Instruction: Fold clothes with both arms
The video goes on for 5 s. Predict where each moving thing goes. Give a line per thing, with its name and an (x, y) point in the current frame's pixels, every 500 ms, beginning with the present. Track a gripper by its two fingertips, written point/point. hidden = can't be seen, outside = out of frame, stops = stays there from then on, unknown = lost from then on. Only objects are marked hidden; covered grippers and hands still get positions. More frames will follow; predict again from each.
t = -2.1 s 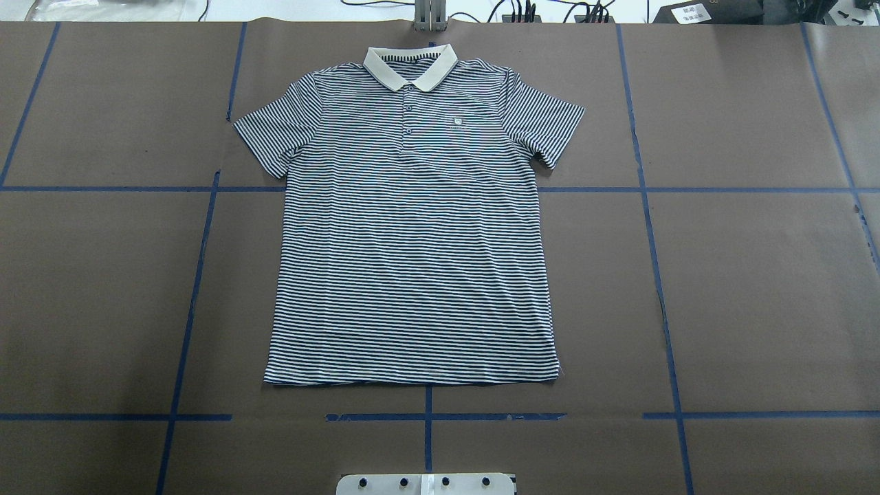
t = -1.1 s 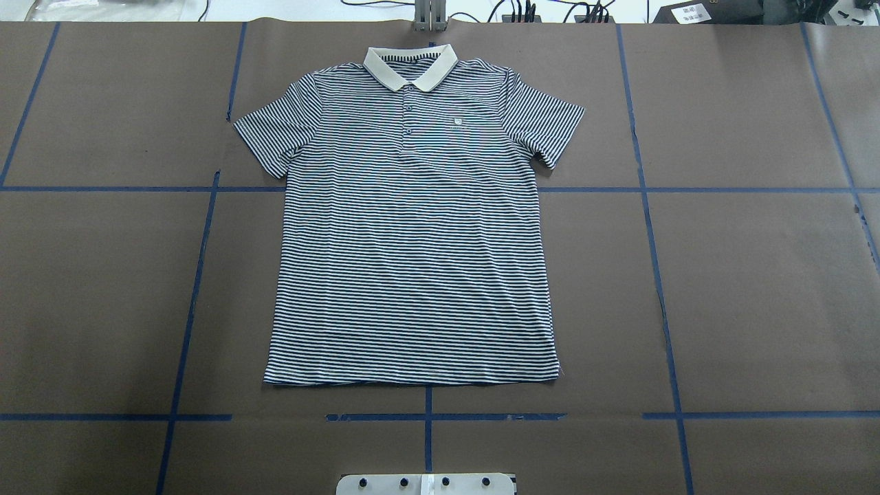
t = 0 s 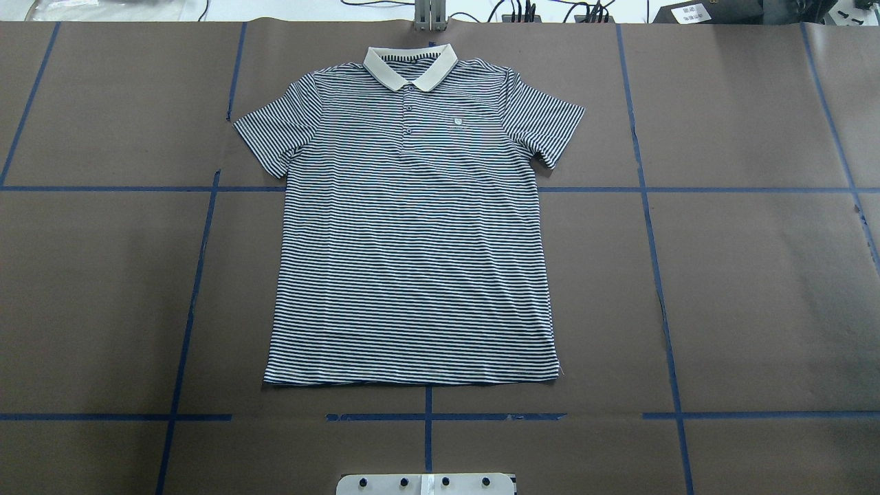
robot's right gripper: outside (764, 60)/(806, 47) (644, 40)/(690, 36) (578, 80)/(617, 75) (555, 91)/(586, 88) (559, 96)/(585, 94) (568, 108)/(593, 105) (568, 113)/(592, 110) (566, 112)/(587, 110) (570, 112)/(589, 111) (576, 111)/(580, 111)

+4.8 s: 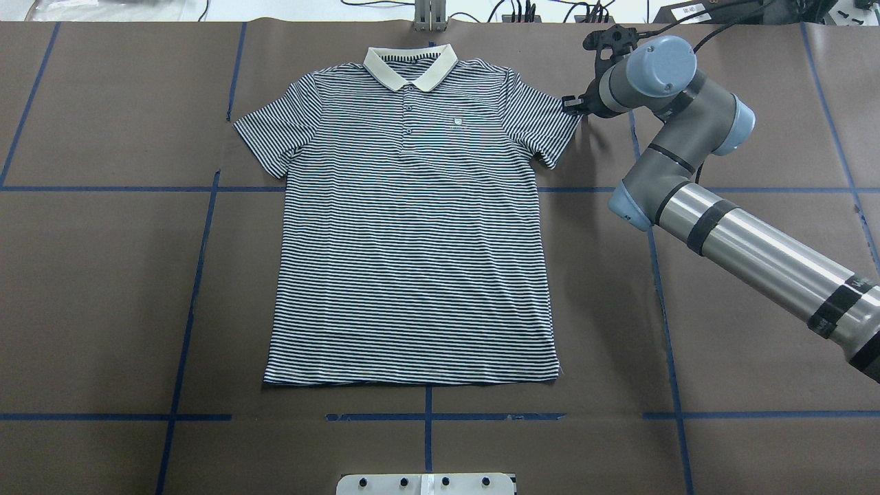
robot's left gripper: outside outside outside outside outside outside outside/(19, 56) (113, 64)/(157, 78) (185, 91)/(223, 94) (226, 104)/(254, 104) (228, 108)/(254, 109)
robot's right gripper: (572, 112)/(586, 111) (575, 107)/(575, 107) (545, 93)/(545, 93) (465, 87)/(465, 87) (445, 99)/(445, 99) (426, 83)/(456, 83) (469, 42)/(520, 35) (599, 30)/(647, 17) (626, 38)/(672, 24) stops

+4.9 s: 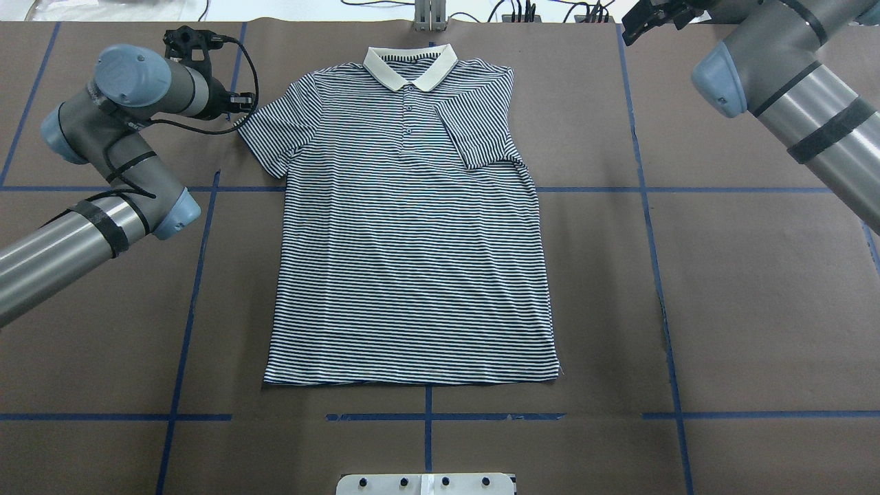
robot's left gripper: (228, 107)/(254, 108) (232, 113)/(257, 114) (231, 116)/(256, 117) (244, 116)/(249, 116) (258, 111)/(258, 111) (315, 102)/(315, 102) (364, 112)/(365, 112) (368, 112)/(385, 111) (320, 130)/(368, 130) (254, 186)/(306, 188) (234, 278)/(283, 275)
robot's right gripper: (626, 42)/(673, 27) (628, 44)/(674, 30) (629, 45)/(675, 31) (629, 47)/(676, 32) (628, 49)/(675, 34) (627, 49)/(674, 35) (625, 47)/(672, 33) (607, 50)/(655, 38) (524, 131)/(576, 131) (489, 278)/(548, 285) (489, 333)/(545, 342)

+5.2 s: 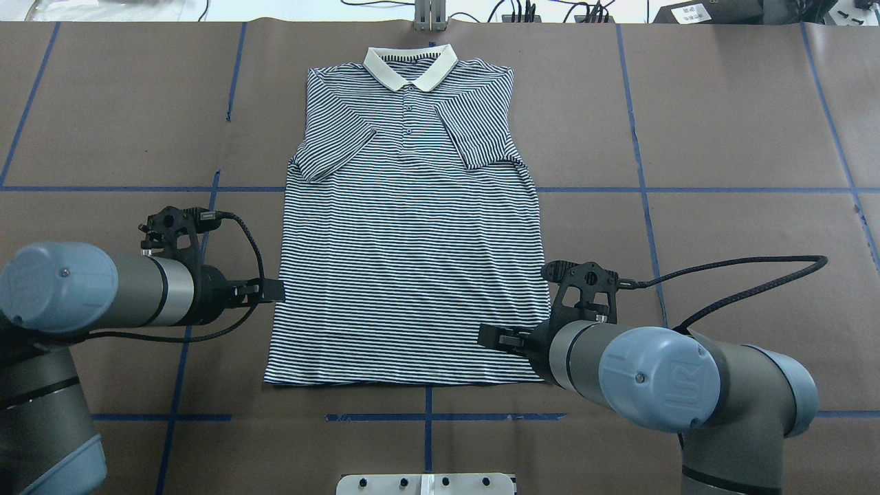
robot's left gripper: (237, 304)/(285, 298) (256, 342)/(285, 336) (262, 358)/(287, 354) (264, 363)/(284, 360) (268, 368)/(282, 365) (278, 368)/(279, 368) stops
robot's right gripper: (490, 337)/(546, 346) (490, 340)/(546, 350) (491, 341)/(546, 350) (490, 342)/(546, 351) (490, 342)/(546, 351) (492, 344)/(547, 353) (510, 350)/(552, 355) (526, 357)/(562, 360) (533, 358)/(561, 362) (537, 360)/(555, 361) (544, 360)/(545, 360)

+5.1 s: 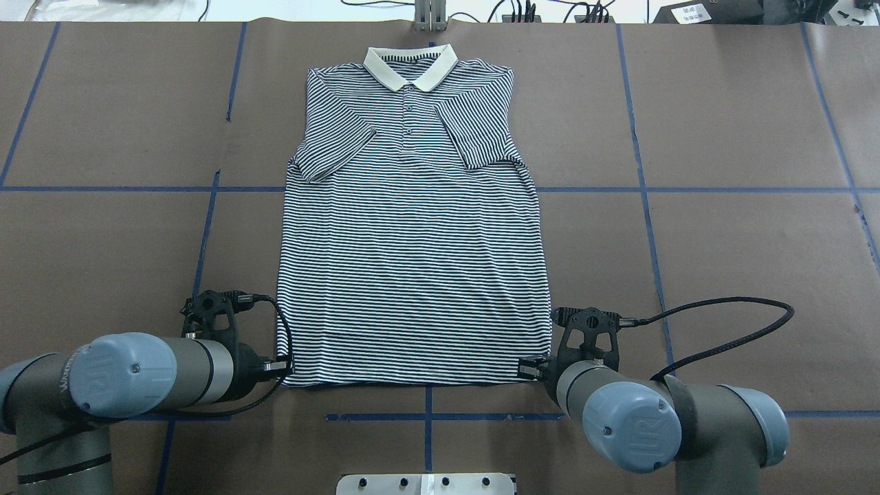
striped polo shirt: (413, 224) (417, 247) (427, 325) (423, 300) (419, 275) (417, 257) (418, 253) (419, 251) stops
robot's left gripper: (282, 368)/(283, 368) (279, 379)/(280, 379) (230, 400)/(232, 400) (237, 359)/(239, 359) (247, 279)/(248, 279) (267, 222)/(269, 222) (273, 193)/(274, 193) (275, 192)/(276, 192) (278, 191)/(279, 191) (279, 191)/(280, 191) (277, 192)/(286, 192)
robot's right gripper: (544, 360)/(545, 360) (563, 376)/(564, 376) (636, 413)/(638, 413) (586, 340)/(588, 340) (564, 235)/(565, 235) (539, 191)/(540, 191) (534, 182)/(535, 182) (539, 182)/(541, 182) (535, 174)/(535, 174) (536, 164)/(537, 164) (527, 160)/(545, 160)

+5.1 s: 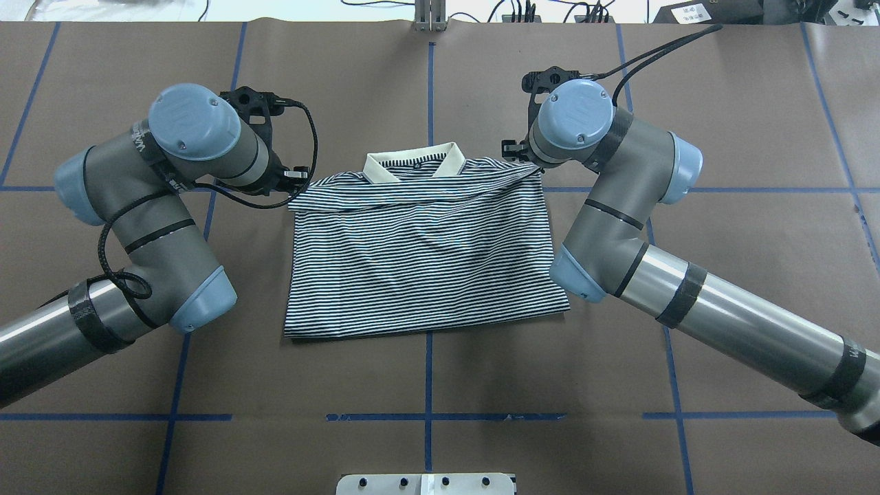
striped polo shirt: (424, 246) (424, 246) (424, 246) (424, 246) (424, 246) (424, 246) (422, 245) (420, 243) (415, 242) (381, 231) (357, 213)
robot's left gripper: (275, 191)/(289, 191) (248, 191)/(297, 193) (235, 247)/(284, 246) (268, 303)/(296, 298) (287, 330)/(311, 326) (287, 335)/(310, 330) (284, 334)/(307, 330) (295, 332)/(300, 331) (283, 315)/(284, 315) (234, 241)/(235, 241) (226, 144)/(226, 144)
robot's right gripper: (524, 158)/(548, 158) (542, 141)/(590, 134) (564, 138)/(611, 128) stops

